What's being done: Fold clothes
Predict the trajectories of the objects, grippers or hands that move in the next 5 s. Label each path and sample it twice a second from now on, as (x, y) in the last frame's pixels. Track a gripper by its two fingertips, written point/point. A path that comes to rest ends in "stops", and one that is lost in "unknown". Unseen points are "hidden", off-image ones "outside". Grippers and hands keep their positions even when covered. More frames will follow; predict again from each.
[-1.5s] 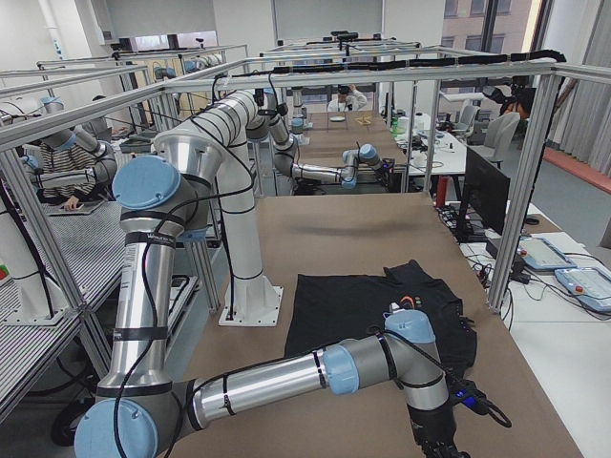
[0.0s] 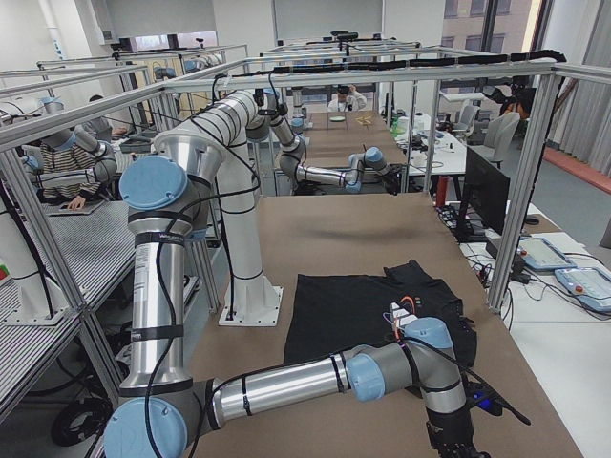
left gripper: (398, 200)/(394, 200) (406, 208)/(402, 209) (413, 217)/(410, 218) (419, 228)/(417, 229) (424, 234)/(421, 235) stops
right gripper: outside outside outside outside (459, 416)/(452, 420) (450, 405)/(444, 408) (445, 400)/(440, 403) (444, 401)/(439, 404) (443, 402)/(438, 404) (442, 390)/(437, 392) (441, 361)/(436, 363)

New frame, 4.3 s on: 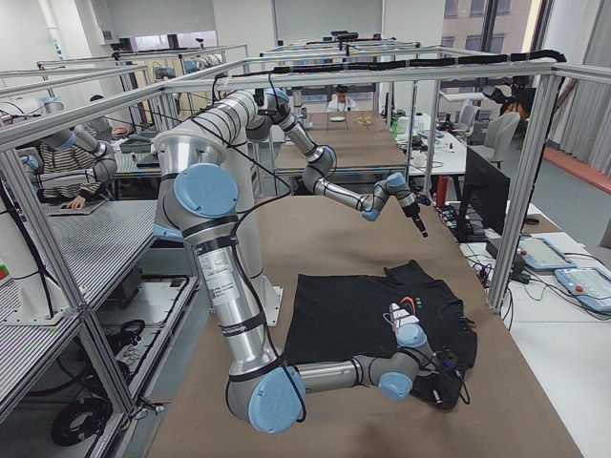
left gripper: (428, 236)/(425, 238) (428, 236)/(425, 238) (428, 236)/(425, 238) (430, 236)/(427, 238) (433, 238)/(430, 239) (429, 240)/(426, 242) (422, 249)/(419, 250) (414, 259)/(411, 261) (410, 265)/(407, 266) stops
right gripper: (443, 403)/(437, 405) (442, 374)/(436, 376) (441, 346)/(436, 348) (435, 333)/(430, 335) (426, 331)/(421, 333) (432, 331)/(427, 333) (434, 335)/(430, 337) (436, 340)/(431, 342) (436, 343)/(431, 345) stops

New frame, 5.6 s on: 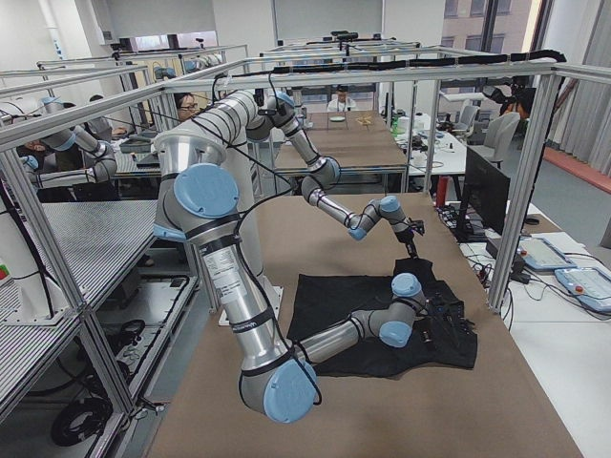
left gripper: (417, 258)/(414, 259) (413, 281)/(410, 282) (412, 285)/(409, 286) (412, 289)/(409, 290) (415, 288)/(412, 289) (418, 287)/(415, 288) (420, 287)/(417, 288) stops

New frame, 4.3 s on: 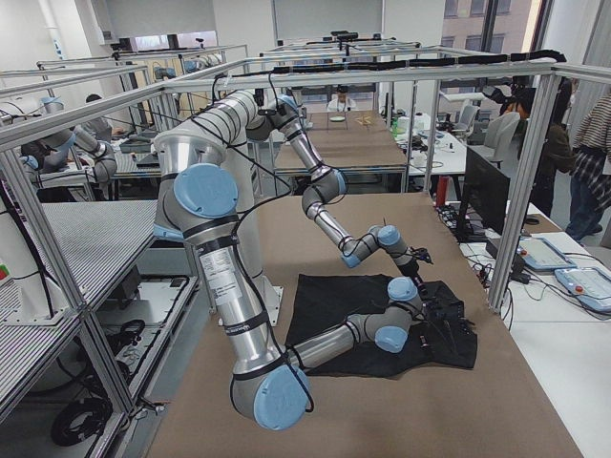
left gripper: (426, 288)/(422, 290) (425, 286)/(421, 288) (421, 282)/(417, 284) (393, 272)/(389, 274) (364, 262)/(361, 264) (342, 255)/(340, 257) stops
right gripper: (431, 354)/(426, 356) (429, 352)/(423, 355) (425, 353)/(418, 356) (396, 371)/(389, 373) (367, 389)/(360, 391) (339, 400)/(332, 402) (316, 390)/(310, 392) (300, 382)/(293, 384) (294, 378)/(287, 380) (288, 374)/(282, 376) (287, 374)/(282, 376)

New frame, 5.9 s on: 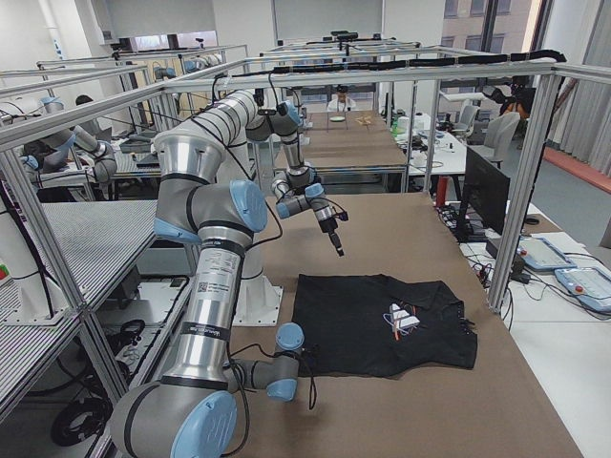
black t-shirt: (379, 325) (379, 325) (379, 325) (379, 325) (379, 325) (379, 325) (379, 325) (379, 324) (371, 320) (363, 316) (364, 317)
left gripper: (344, 255)/(341, 256) (334, 257)/(331, 258) (325, 260)/(322, 261) (315, 267)/(313, 268) (306, 274)/(303, 275) (305, 273)/(302, 275) (304, 273)/(301, 274) (303, 272)/(300, 273) (297, 260)/(294, 261) (295, 249)/(292, 249) (310, 244)/(307, 244)
right gripper: (285, 373)/(282, 375) (288, 371)/(284, 373) (290, 369)/(286, 371) (290, 368)/(286, 370) (290, 367)/(286, 369) (290, 366)/(286, 368) (290, 366)/(286, 367) (290, 365)/(286, 367) (285, 356)/(281, 358) (285, 349)/(281, 351) (303, 347)/(300, 349)

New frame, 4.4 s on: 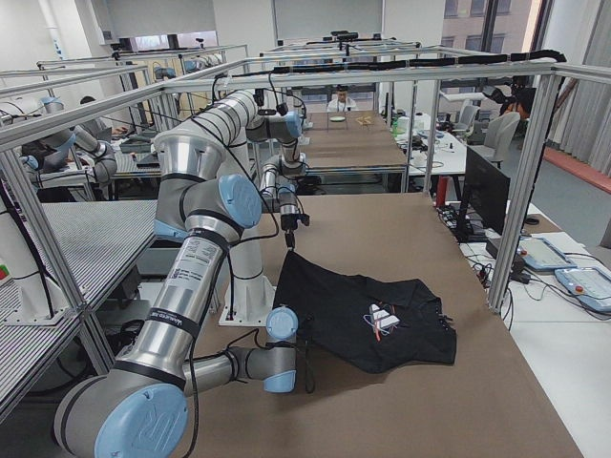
black t-shirt: (363, 316) (364, 316) (365, 317) (366, 318) (369, 317) (373, 317) (377, 318) (380, 319) stops
left gripper: (292, 250)/(289, 250) (307, 245)/(304, 245) (321, 239)/(318, 240) (336, 235)/(333, 236) (354, 235)/(352, 236) (368, 239)/(365, 240) (381, 243)/(378, 244) (393, 246)/(390, 248) (397, 247)/(393, 248) (402, 247)/(395, 248) (407, 248)/(398, 247)
right gripper: (281, 349)/(277, 351) (299, 347)/(296, 349) (318, 345)/(314, 347) (338, 342)/(334, 344) (363, 334)/(359, 336) (377, 339)/(373, 341) (391, 344)/(387, 346) (404, 348)/(400, 350) (407, 347)/(402, 349) (410, 347)/(403, 350) (413, 347)/(404, 350)

